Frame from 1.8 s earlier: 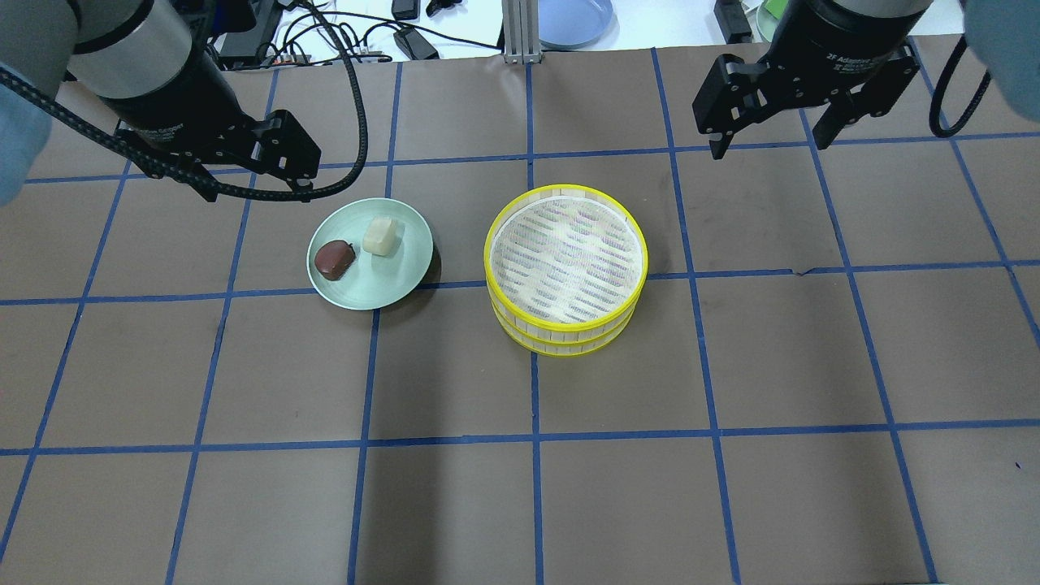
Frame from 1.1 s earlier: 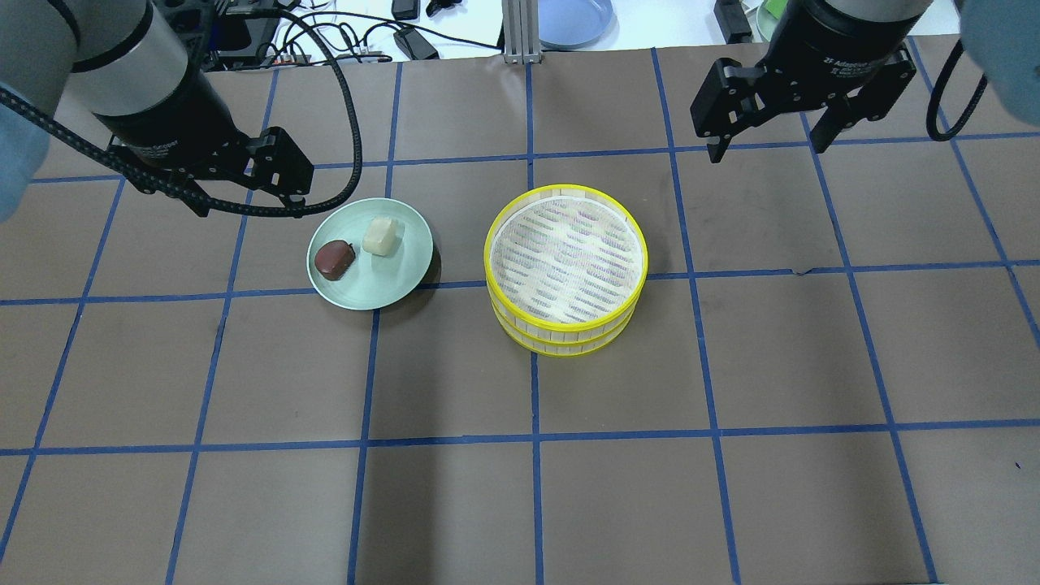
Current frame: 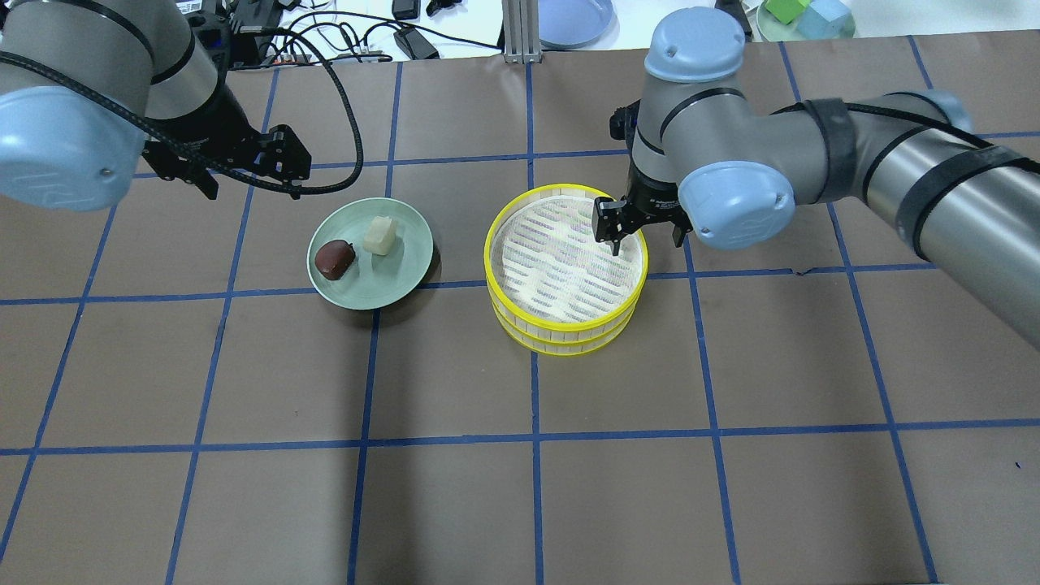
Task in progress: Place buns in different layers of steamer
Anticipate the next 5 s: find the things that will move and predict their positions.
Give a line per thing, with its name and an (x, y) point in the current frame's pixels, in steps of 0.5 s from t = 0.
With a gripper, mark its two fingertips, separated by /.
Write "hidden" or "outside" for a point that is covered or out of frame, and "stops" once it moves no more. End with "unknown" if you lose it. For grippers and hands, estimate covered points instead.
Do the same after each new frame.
yellow-rimmed steamer tier: (565, 263) (565, 263) (597, 233) (633, 207) (671, 215) (746, 200) (794, 191) stops
white bun: (380, 236) (380, 236) (380, 236) (380, 236) (380, 236) (380, 236) (377, 225) (389, 200) (437, 197) (516, 225) (534, 241)
robot's left gripper: (218, 196)/(294, 195) (272, 175)/(335, 174) (312, 194)/(368, 194) (350, 206)/(404, 208) (355, 226)/(407, 229) (357, 234)/(408, 237) (374, 232)/(389, 233) (372, 193)/(379, 193) (454, 197)/(459, 196) (533, 233)/(538, 232) (534, 245)/(565, 240)
robot's right gripper: (618, 247)/(677, 240) (622, 254)/(654, 250) (659, 227)/(664, 227) (739, 186)/(745, 185) (773, 195)/(780, 194) (866, 178)/(872, 177) (899, 177)/(905, 177) stops

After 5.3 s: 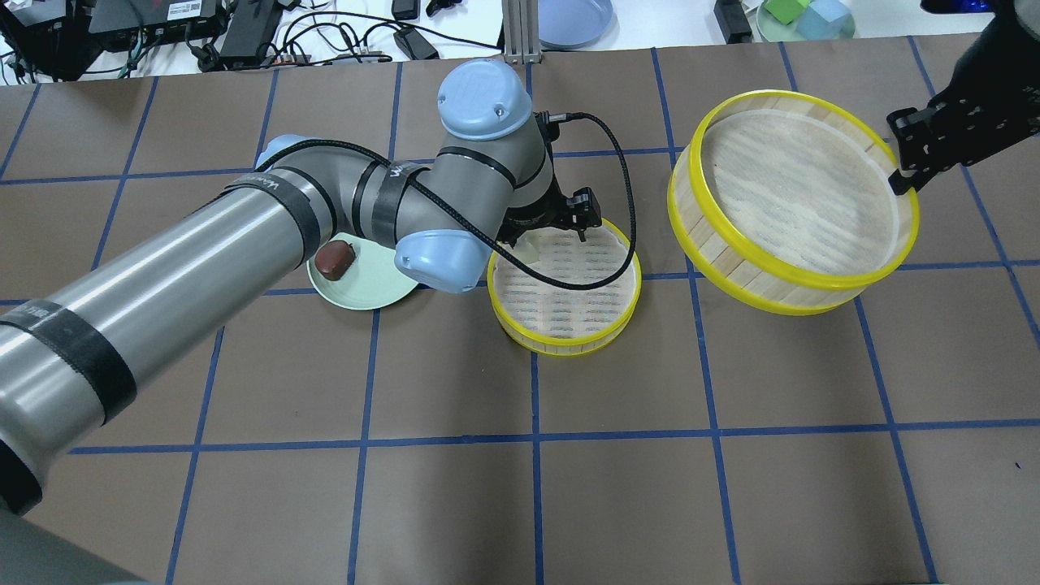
yellow-rimmed steamer tier: (793, 201) (793, 206) (724, 219) (647, 233) (580, 243) (563, 250) (566, 258) stops
white bun: (531, 249) (537, 270) (538, 273) (538, 273) hidden hidden hidden hidden hidden hidden hidden
brown bun: (335, 258) (335, 258) (335, 258) (335, 258) (335, 258) (335, 258) (338, 261) (343, 258) (347, 225) (402, 206) (480, 217)
robot's left gripper: (520, 245)/(578, 235) (519, 243)/(579, 233) (466, 209)/(526, 198) (356, 198)/(414, 201) (311, 208)/(366, 223) (319, 242)/(367, 261) (325, 253)/(370, 271) (343, 257)/(354, 262) (341, 222)/(350, 224) (392, 190)/(400, 190) (494, 216)/(502, 213)
robot's right gripper: (896, 188)/(902, 187) (893, 190)/(899, 190) (865, 187)/(871, 186) (719, 213)/(725, 212) (648, 228)/(654, 227) (638, 231)/(643, 230) (644, 242)/(649, 242) (641, 245)/(651, 243) (627, 212)/(690, 203) (650, 178)/(741, 167) (707, 160)/(800, 157)

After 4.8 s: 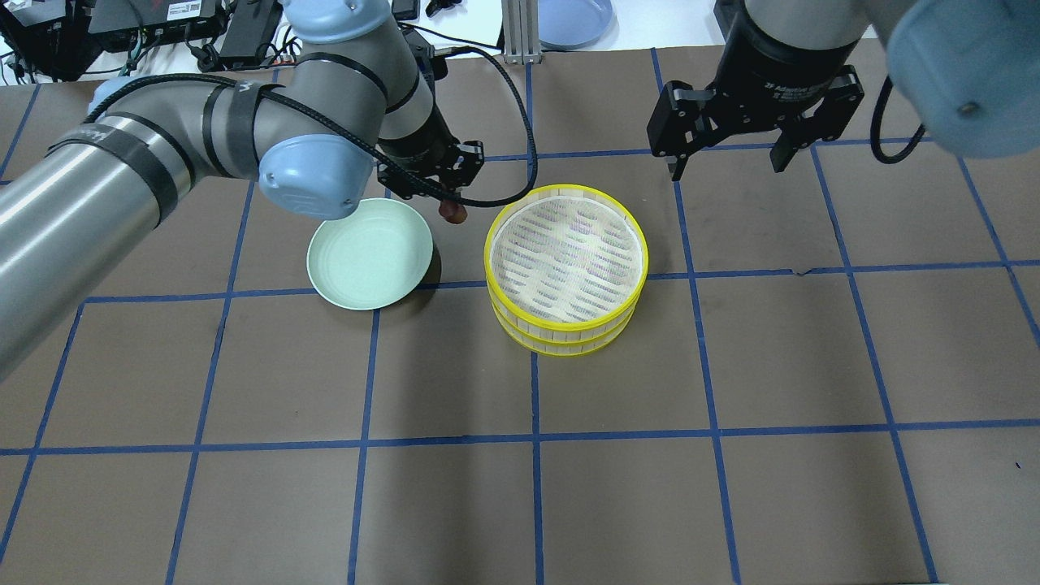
brown bun: (452, 205) (514, 233) (528, 255) (516, 255) (530, 257) stops
robot's left gripper: (449, 200)/(457, 198) (528, 229)/(537, 226) (526, 246)/(574, 224) (502, 243)/(564, 218) (390, 199)/(459, 190) (289, 179)/(368, 179) (251, 188)/(336, 190) (245, 194)/(330, 199) (245, 201)/(330, 206) stops
robot's right gripper: (676, 172)/(769, 164) (719, 158)/(813, 156) (720, 163)/(813, 161) (720, 165)/(813, 163) stops

